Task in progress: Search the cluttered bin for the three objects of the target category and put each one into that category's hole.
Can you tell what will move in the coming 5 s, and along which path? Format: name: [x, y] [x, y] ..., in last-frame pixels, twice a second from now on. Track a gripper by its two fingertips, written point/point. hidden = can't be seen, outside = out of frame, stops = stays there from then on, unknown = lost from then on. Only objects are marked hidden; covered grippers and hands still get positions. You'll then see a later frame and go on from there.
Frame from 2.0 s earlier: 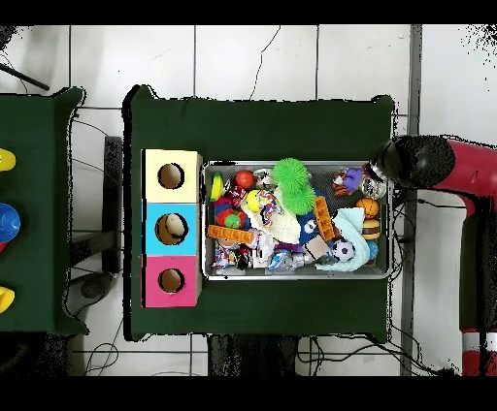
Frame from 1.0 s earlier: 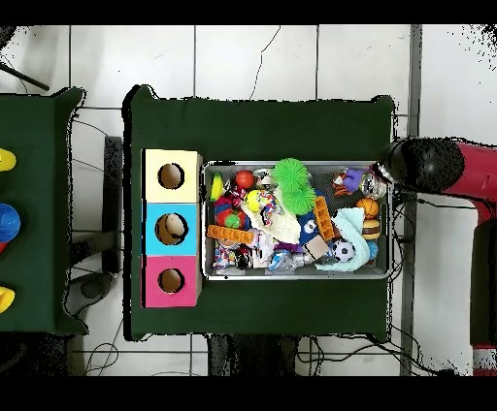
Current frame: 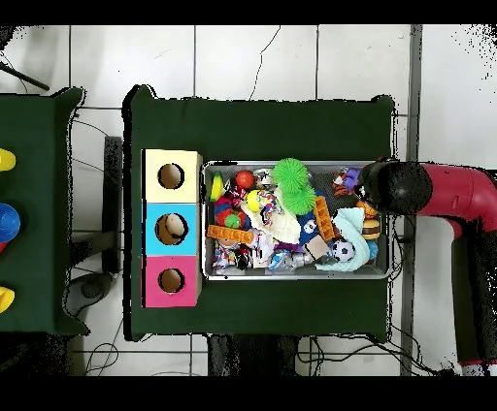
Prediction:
purple plastic block: [353, 179] [353, 179] [353, 179] [353, 179] [353, 179] [353, 179] [355, 176] [357, 174] stops
gripper: [368, 183]/[379, 170] [359, 197]/[370, 184] [347, 201]/[357, 189] [338, 199]/[348, 187] [331, 203]/[340, 192] [332, 203]/[341, 192] [342, 192]/[352, 181] [347, 188]/[358, 177] [348, 188]/[358, 178] [350, 194]/[361, 184] [346, 201]/[357, 192]

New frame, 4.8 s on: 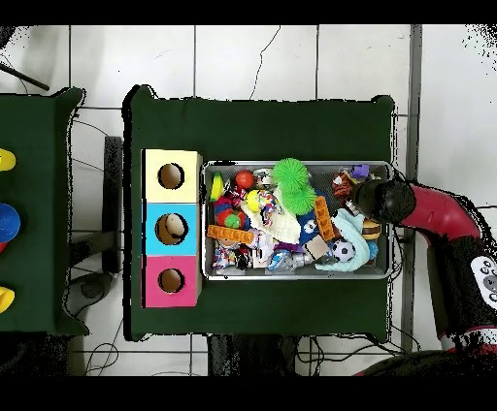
orange striped tiger toy: [342, 183] [339, 182] [332, 181] [335, 182] [340, 180] [351, 171] [353, 159] [333, 155] [261, 165] hidden [209, 183]
gripper: [349, 200]/[360, 191] [341, 196]/[351, 186] [334, 192]/[344, 181] [342, 187]/[342, 187] [346, 185]/[346, 185] [361, 181]/[361, 181] [367, 170]/[367, 170] [346, 168]/[346, 168] [272, 181]/[272, 181] [222, 186]/[222, 186] [223, 189]/[223, 189]

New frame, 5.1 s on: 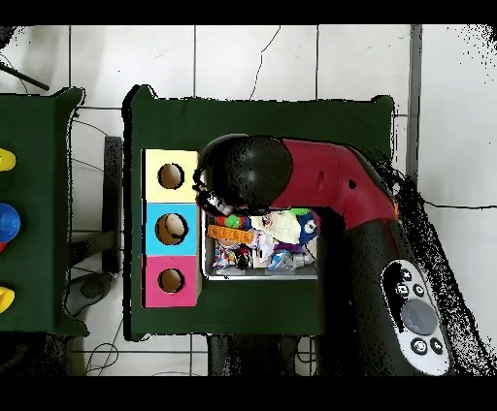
orange striped tiger toy: [209, 183] [214, 183] [217, 184] hidden hidden hidden hidden [205, 230] [198, 239] [196, 241] [192, 249]
gripper: [225, 191]/[225, 191] [232, 192]/[232, 192] [234, 190]/[234, 190] [231, 199]/[231, 199] [230, 203]/[230, 203] [227, 209]/[227, 209] [222, 227]/[222, 227] [214, 241]/[214, 241] [208, 246]/[208, 246] [211, 243]/[211, 243] [208, 249]/[208, 249]

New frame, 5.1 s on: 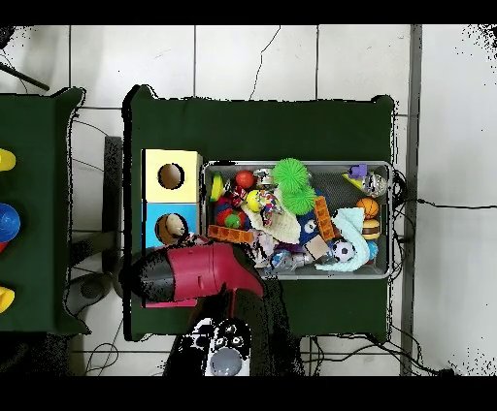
orange striped tiger toy: [192, 250] [189, 261] [184, 268] [175, 275] [169, 280] stops
gripper: [207, 252]/[207, 252] [204, 263]/[204, 263] [204, 269]/[204, 269] [194, 280]/[194, 280] [186, 284]/[186, 284] [189, 288]/[189, 288] [191, 289]/[191, 289] [191, 290]/[191, 290] [192, 290]/[192, 290] [191, 293]/[198, 280] [190, 293]/[198, 280]

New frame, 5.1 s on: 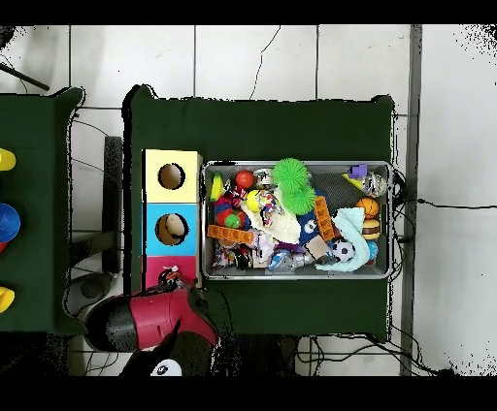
gripper: [190, 293]/[198, 280] [199, 290]/[208, 277] [232, 285]/[245, 274] [257, 278]/[273, 268] [280, 255]/[280, 255] [281, 241]/[281, 241] [302, 241]/[302, 241] [302, 249]/[302, 249] [266, 234]/[266, 234] [265, 232]/[265, 232] [270, 234]/[270, 234]

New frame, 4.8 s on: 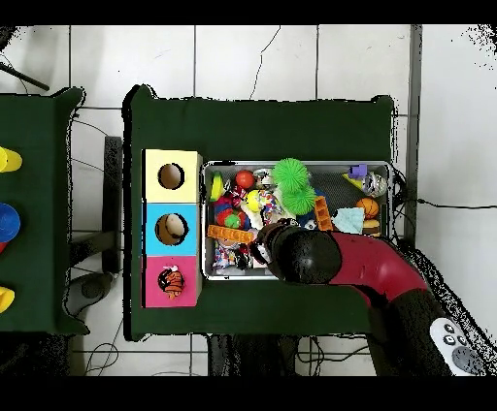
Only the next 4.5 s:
gripper: [268, 233]/[268, 233] [269, 233]/[269, 233] [255, 243]/[255, 243] [248, 249]/[248, 249] [239, 254]/[239, 254] [226, 255]/[226, 255] [220, 256]/[220, 256] [217, 246]/[217, 246] [221, 244]/[221, 244] [223, 247]/[223, 247]

